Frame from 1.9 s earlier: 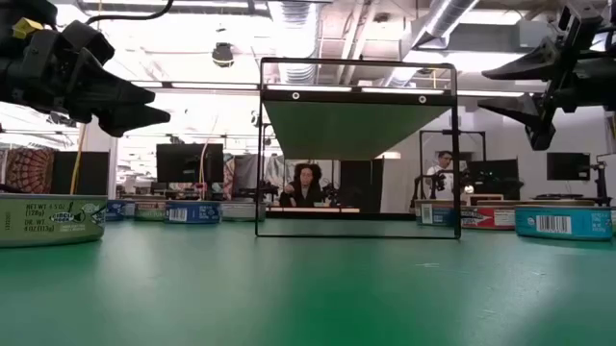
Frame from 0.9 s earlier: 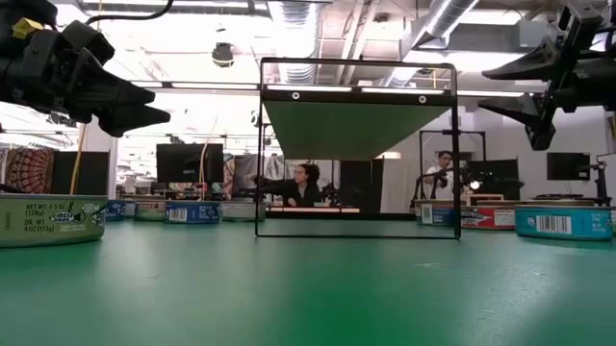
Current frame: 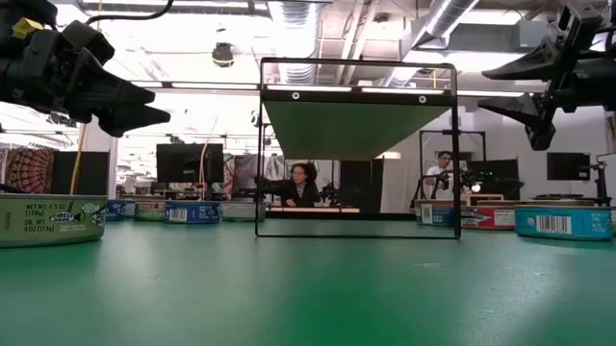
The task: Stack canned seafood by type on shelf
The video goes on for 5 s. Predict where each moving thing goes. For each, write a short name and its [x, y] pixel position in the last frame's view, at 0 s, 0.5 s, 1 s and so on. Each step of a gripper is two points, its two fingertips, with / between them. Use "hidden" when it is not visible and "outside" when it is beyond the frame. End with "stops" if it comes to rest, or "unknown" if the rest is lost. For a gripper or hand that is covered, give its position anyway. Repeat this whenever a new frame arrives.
robot's left gripper: [165, 134]/[151, 121] [168, 129]/[159, 104] [168, 131]/[161, 108] [168, 25]/outside outside [208, 20]/outside [205, 56]/[196, 40] [200, 60]/[183, 38] [50, 82]/outside [57, 139]/outside [88, 166]/[34, 160]
robot's right gripper: [483, 79]/[478, 105] [482, 77]/[478, 104] [483, 82]/[478, 105] [512, 47]/[494, 74] [526, 37]/[502, 65] [549, 148]/[537, 151] [614, 223]/[603, 213] [602, 185]/[592, 180] [459, 86]/[446, 100] [426, 151]/[420, 155] [559, 177]/[559, 170]

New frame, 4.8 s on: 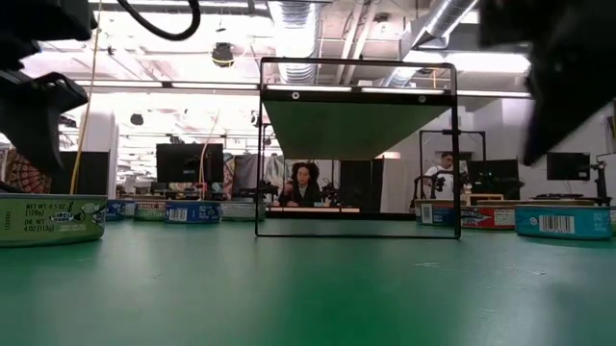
turquoise seafood can: [563, 222] [563, 222] [563, 222] [578, 209] [593, 196] [599, 197] [607, 197] [606, 197] [607, 197] [597, 196] [526, 141]
robot's left gripper: [56, 172]/outside [130, 106]/[80, 83] [135, 80]/[80, 47] [135, 80]/[79, 47] [135, 80]/[79, 46] [136, 80]/[83, 45] [138, 79]/[86, 47] [128, 81]/[64, 45] [121, 81]/[48, 42] [136, 51]/[55, 9] [140, 48]/[62, 11]
robot's right gripper: [530, 165]/[528, 162] [565, 194]/[567, 186] [576, 203]/[578, 191] [612, 225]/[614, 217] outside outside [601, 146]/[563, 131] [602, 149]/[567, 151] outside outside [562, 113]/[557, 122]

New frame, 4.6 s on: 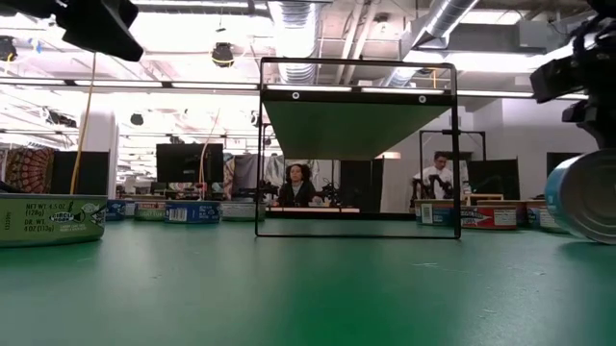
turquoise seafood can: [595, 196] [509, 128] [423, 60] hidden hidden hidden hidden hidden hidden hidden hidden
robot's left gripper: [137, 51]/[57, 10] [149, 39]/[81, 4] outside [225, 20]/[223, 13] outside [229, 13]/[229, 4] [229, 17]/[233, 0] [228, 17]/[233, 2] [228, 12]/outside outside outside
robot's right gripper: outside [531, 99]/[531, 109] [426, 56]/[433, 73] [377, 101]/[387, 120] [369, 94]/[385, 120] [384, 88]/[393, 98] [371, 132]/[382, 134] [355, 128]/[370, 130] [351, 124]/[366, 125] [421, 107]/[432, 110] [486, 172]/[499, 163]

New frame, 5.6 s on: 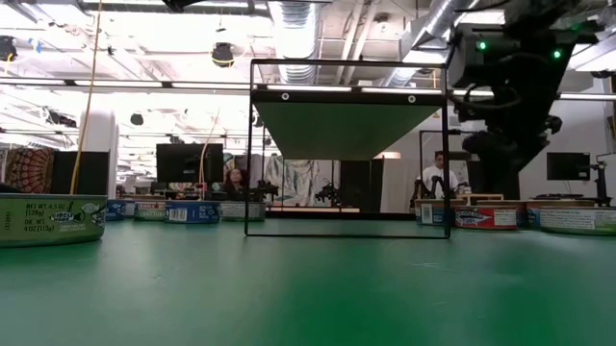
red tuna can: [486, 217] [500, 219] [514, 221] [526, 222] [526, 222] [570, 221] [584, 201] [593, 209] [588, 224] [588, 224] [549, 223]
robot's left gripper: outside outside outside outside outside outside stops
robot's right gripper: [486, 192]/[506, 180] [504, 212]/[520, 200] [532, 207]/[536, 198] [543, 187]/[561, 195] [560, 203]/[588, 209] [588, 212]/[588, 213] [610, 217]/[610, 217] outside [573, 174]/[575, 174] outside outside

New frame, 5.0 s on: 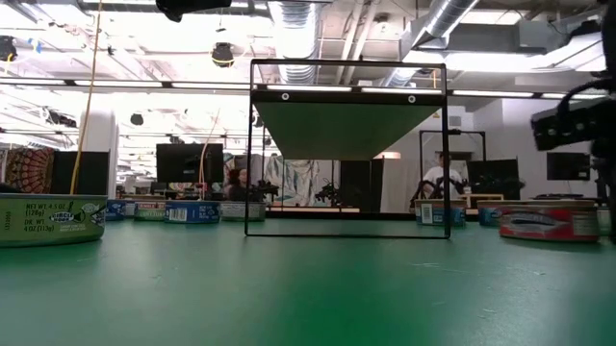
red tuna can: [549, 223] [547, 223] [545, 223] [547, 218] [551, 200] [493, 216] [499, 220] [502, 215] [542, 198] [531, 205] [519, 214]
robot's right gripper: outside [607, 209]/[601, 205] [582, 213]/[555, 193] [588, 238]/[577, 227] outside [586, 162]/[582, 159] [509, 200]/[515, 193] [518, 229]/[521, 220] [559, 242]/[562, 234] [561, 214]/[563, 205] [549, 190]/[534, 177]

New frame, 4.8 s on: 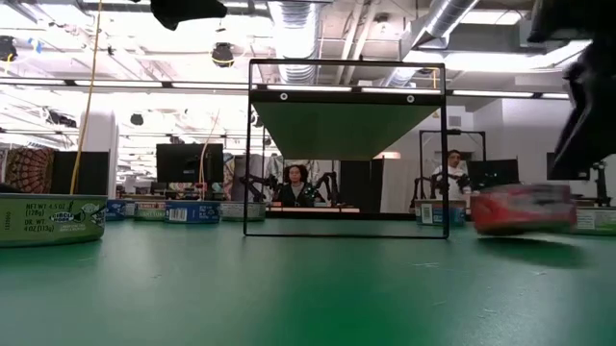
red tuna can: [524, 210] [513, 220] [516, 223] [521, 225] [527, 227] [528, 227] [528, 227] [528, 227] [528, 227] [538, 227] [549, 226]
robot's right gripper: [557, 175]/[550, 169] [538, 176]/[533, 164] [545, 210]/[547, 199] [598, 211]/[596, 203] [553, 209]/[545, 204] [551, 159]/[549, 155] [571, 191]/[573, 190] [553, 141]/[548, 150] [551, 199]/[548, 206] [548, 216]/[549, 216] [552, 224]/[554, 224]

